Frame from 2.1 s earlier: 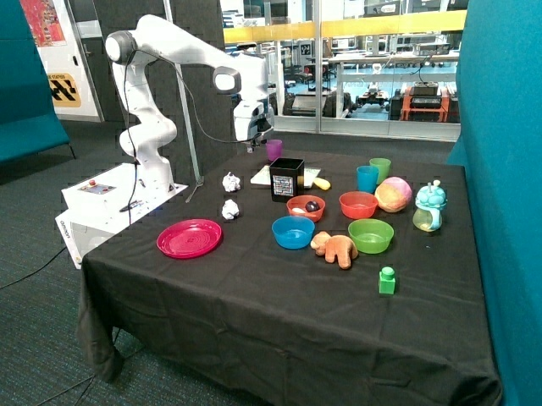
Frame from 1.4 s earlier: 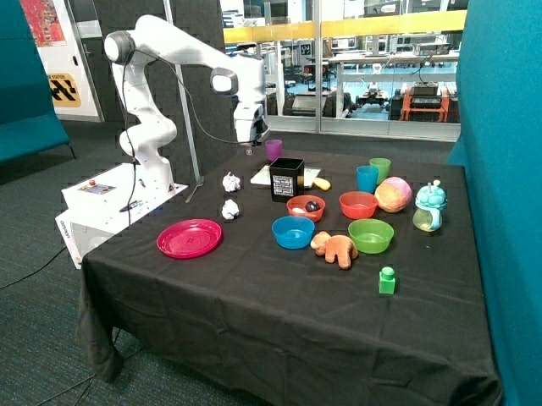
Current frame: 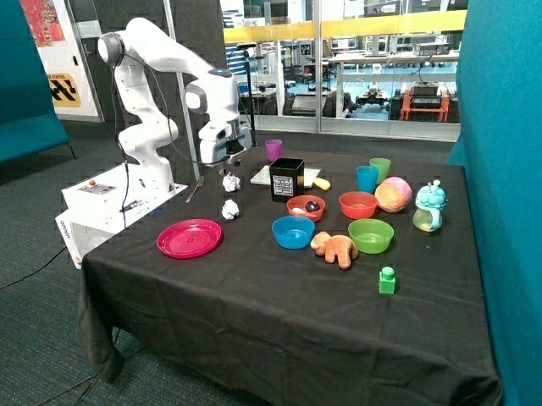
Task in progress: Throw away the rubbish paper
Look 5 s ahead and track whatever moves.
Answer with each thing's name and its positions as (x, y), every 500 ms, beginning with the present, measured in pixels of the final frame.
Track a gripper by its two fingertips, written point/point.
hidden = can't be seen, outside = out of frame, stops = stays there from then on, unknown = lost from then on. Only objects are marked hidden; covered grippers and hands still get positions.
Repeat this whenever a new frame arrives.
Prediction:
robot gripper: (222, 173)/(238, 165) (217, 186)/(236, 175) (215, 195)/(235, 185) (217, 203)/(237, 192) (215, 210)/(235, 199) (216, 213)/(236, 203) (220, 215)/(239, 205) (222, 216)/(239, 207) (224, 217)/(238, 209) (225, 215)/(238, 207) (227, 210)/(237, 204)

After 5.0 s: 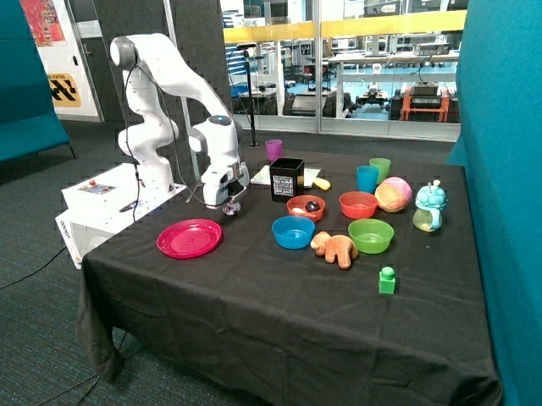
crumpled white paper ball: (231, 206) (238, 190) (244, 175) (251, 164) (257, 153) (270, 149) (279, 149) (284, 155) (286, 158) stops
robot gripper: (226, 211)/(237, 205) (233, 196)/(242, 189) (241, 180)/(248, 174) (248, 169)/(253, 162) (255, 157)/(259, 150) (268, 153)/(271, 146) (278, 152)/(280, 145) (283, 158)/(284, 151) (285, 162)/(286, 155) stops

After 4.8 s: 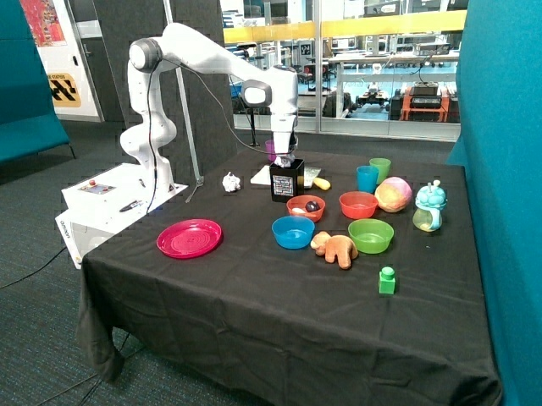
robot gripper: (284, 163)/(286, 153) (284, 164)/(286, 152) (279, 163)/(282, 152) (272, 162)/(275, 151) (264, 160)/(267, 149) (250, 159)/(253, 149) (240, 160)/(242, 150) (235, 166)/(237, 156) (232, 176)/(234, 165) (231, 184)/(234, 173) (230, 185)/(233, 175)

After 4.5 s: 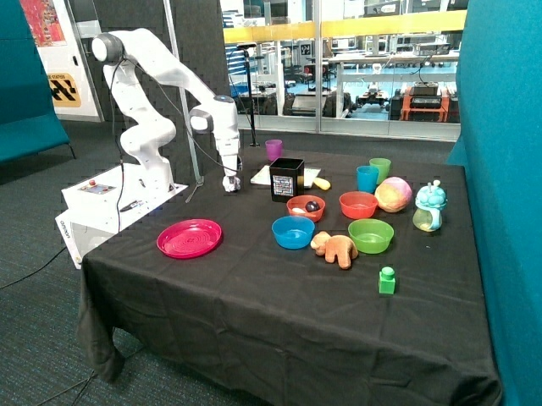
crumpled white paper ball: (231, 183) (231, 183) (231, 183) (231, 183) (231, 183) (231, 183) (230, 182) (233, 175) (240, 164) (246, 153) (256, 144)
robot gripper: (231, 184)/(234, 173) (230, 185)/(233, 175) (230, 187)/(233, 177) (230, 187)/(233, 178) (230, 186)/(233, 178) (230, 184)/(232, 177) (228, 181)/(231, 174) (232, 174)/(234, 167) (239, 162)/(241, 156) (246, 151)/(248, 145) (255, 142)/(258, 136)

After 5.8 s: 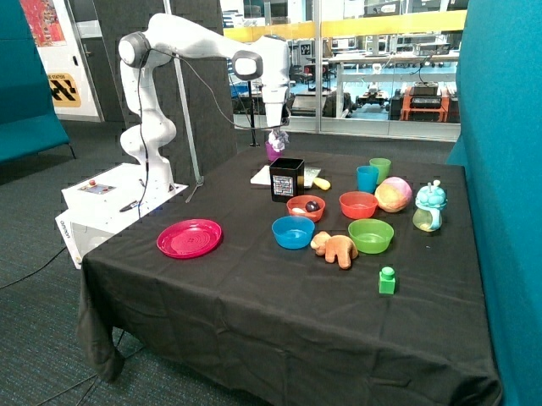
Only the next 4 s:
crumpled white paper ball: (279, 140) (282, 148) (284, 157) (284, 162) (283, 168) stops
robot gripper: (277, 136)/(279, 130) (280, 145)/(282, 139) (281, 154)/(284, 148) (282, 159)/(285, 151) (282, 162)/(285, 151) (282, 162)/(285, 151) (279, 159)/(283, 147) (277, 156)/(280, 144) (274, 152)/(278, 141)

